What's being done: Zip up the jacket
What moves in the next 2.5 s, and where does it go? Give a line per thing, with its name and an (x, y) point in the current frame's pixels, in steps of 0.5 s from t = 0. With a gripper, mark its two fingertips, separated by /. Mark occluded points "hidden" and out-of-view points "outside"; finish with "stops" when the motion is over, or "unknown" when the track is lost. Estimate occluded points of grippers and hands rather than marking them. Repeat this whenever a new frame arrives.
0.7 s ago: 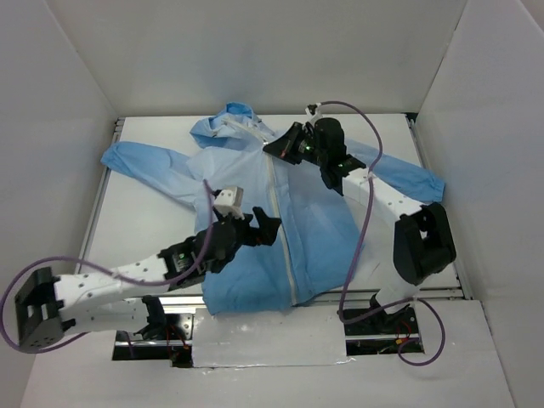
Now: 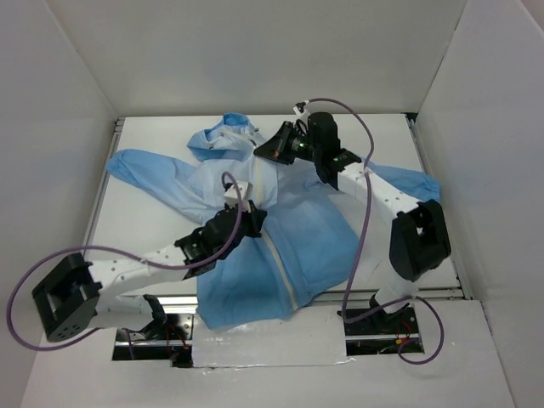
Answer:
light blue hooded jacket: (269, 217) (269, 228) (270, 205) (277, 180) stops
robot's left gripper: (266, 213)/(266, 213) (262, 240)/(262, 240) (256, 210)/(271, 213) (232, 191)/(260, 188) (119, 175)/(149, 155) (89, 217)/(122, 197)
robot's right gripper: (256, 151)/(256, 151) (258, 131)/(258, 131) (281, 94)/(281, 94) (303, 58)/(317, 72) (351, 149)/(378, 152) (382, 207)/(412, 212)

